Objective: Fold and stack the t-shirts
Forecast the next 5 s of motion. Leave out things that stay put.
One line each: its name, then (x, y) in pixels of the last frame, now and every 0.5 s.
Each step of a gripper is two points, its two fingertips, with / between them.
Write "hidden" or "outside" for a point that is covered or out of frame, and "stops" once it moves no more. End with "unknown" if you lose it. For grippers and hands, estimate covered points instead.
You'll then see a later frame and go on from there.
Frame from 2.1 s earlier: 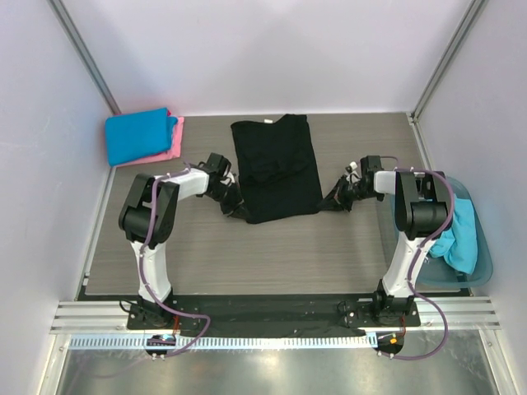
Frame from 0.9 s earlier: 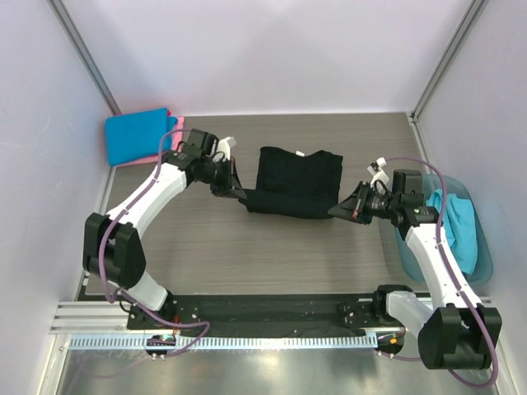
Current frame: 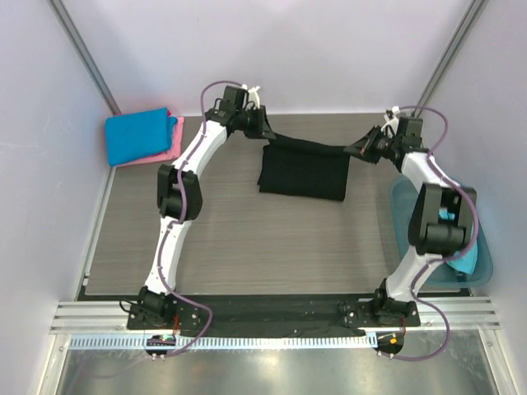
black t-shirt: (305, 168) (307, 169) (307, 169) (306, 169) (305, 170) (301, 189) (298, 201) stops
robot's left gripper: (272, 137)/(275, 137) (254, 135)/(265, 133) (260, 129)/(266, 128) (260, 154)/(267, 150) (226, 132)/(232, 127) (227, 157)/(234, 151) (248, 156)/(256, 155) (262, 169)/(270, 170) (262, 167)/(269, 168) (254, 162)/(262, 163) (267, 164)/(273, 164)
robot's right gripper: (346, 151)/(346, 152) (349, 126)/(359, 130) (351, 145)/(362, 148) (315, 157)/(324, 158) (300, 170)/(307, 167) (293, 199)/(299, 194) (318, 172)/(330, 167) (342, 182)/(355, 179) (339, 182)/(351, 179) (337, 182)/(345, 181) (338, 178)/(340, 178)

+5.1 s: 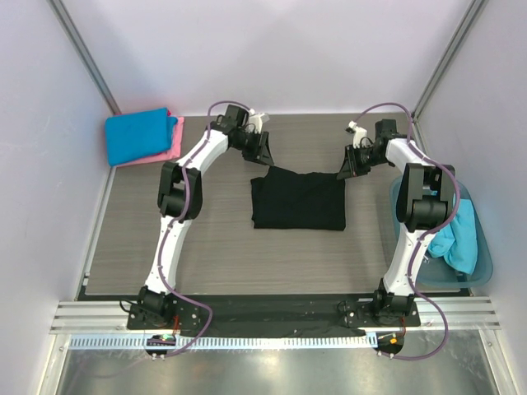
robot's left gripper: (268, 164)/(274, 164) (270, 166)/(275, 167) (274, 169)/(274, 169) (270, 162)/(270, 162) (258, 188)/(258, 188) (251, 187)/(251, 187) (252, 180)/(252, 180) (257, 167)/(257, 167) (227, 167)/(245, 167) (237, 201)/(253, 192) (263, 202)/(270, 196)
robot's right gripper: (338, 178)/(340, 178) (338, 178)/(340, 178) (338, 178)/(340, 178) (340, 167)/(341, 166) (336, 175)/(337, 175) (331, 175)/(331, 175) (329, 176)/(330, 176) (324, 166)/(325, 166) (324, 151)/(332, 148) (314, 185)/(321, 182) (313, 192)/(319, 190)

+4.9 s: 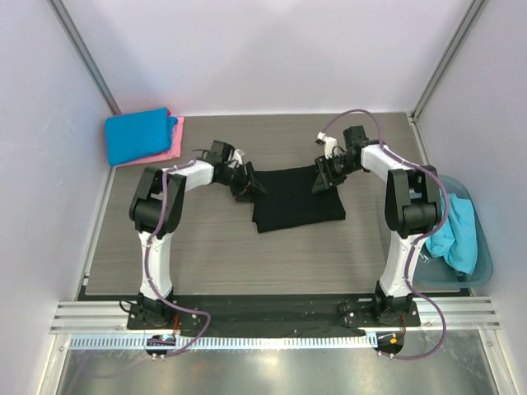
black t-shirt: (296, 197) (279, 186) (231, 158) (208, 153) (194, 134) (168, 118) (149, 116) (144, 122) (137, 119) (140, 124) (140, 124)
robot's left gripper: (259, 201)/(268, 194) (260, 190)/(260, 190) (205, 155)/(206, 155) (185, 142)/(186, 142) (174, 120)/(174, 120) (153, 100)/(154, 100) (125, 101)/(125, 101) (115, 112)/(115, 113) (105, 107)/(106, 108) (93, 94)/(119, 102) (150, 99)/(178, 109)
robot's right gripper: (313, 191)/(319, 189) (316, 189)/(322, 186) (322, 173)/(329, 168) (321, 169)/(327, 165) (321, 167)/(328, 163) (321, 169)/(328, 165) (320, 168)/(327, 165) (320, 168)/(326, 165) (315, 172)/(321, 169) (310, 175)/(316, 171) (314, 174)/(321, 170)

